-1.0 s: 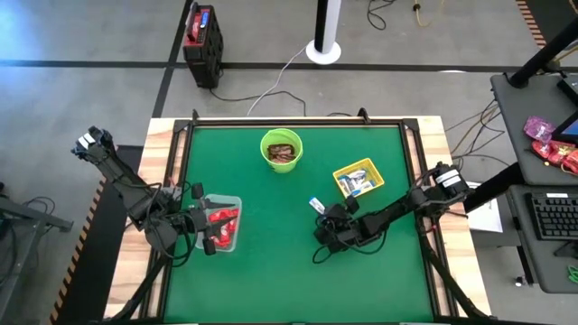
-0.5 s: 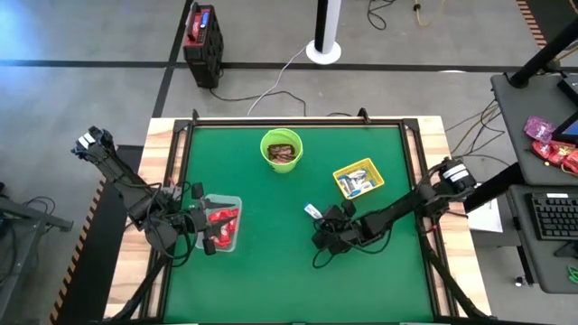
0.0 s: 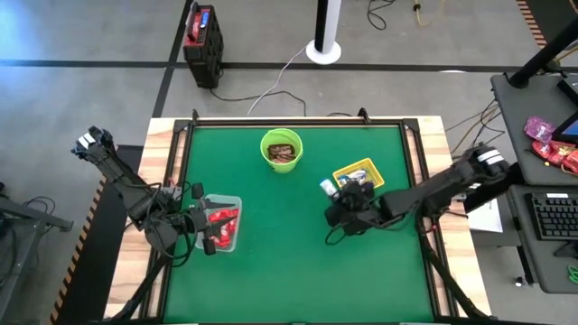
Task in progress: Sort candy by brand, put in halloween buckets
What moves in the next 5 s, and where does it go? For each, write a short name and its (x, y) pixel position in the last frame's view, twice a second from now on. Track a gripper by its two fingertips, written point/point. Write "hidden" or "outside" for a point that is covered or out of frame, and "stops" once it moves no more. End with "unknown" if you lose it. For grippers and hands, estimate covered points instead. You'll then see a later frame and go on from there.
blue and white wrapped candy: (331, 190) (347, 184) (347, 182) hidden hidden hidden hidden (348, 184) stops
robot's left gripper: (235, 206)/(237, 216) (235, 206)/(237, 216) (235, 206)/(237, 216) (237, 212)/(239, 222) (256, 214)/(258, 224) (257, 184)/(257, 193) (228, 173)/(228, 182) (222, 177)/(223, 185) (224, 176)/(225, 185) (228, 178)/(230, 186) (229, 179)/(231, 187)
robot's right gripper: (329, 197)/(333, 194) (359, 185)/(363, 184) (358, 183)/(370, 181) (315, 213)/(320, 201) (307, 234)/(305, 217) (300, 210)/(298, 194) (319, 195)/(316, 180) (362, 191)/(361, 177) (372, 207)/(368, 192) (370, 210)/(365, 197) (370, 209)/(365, 197)

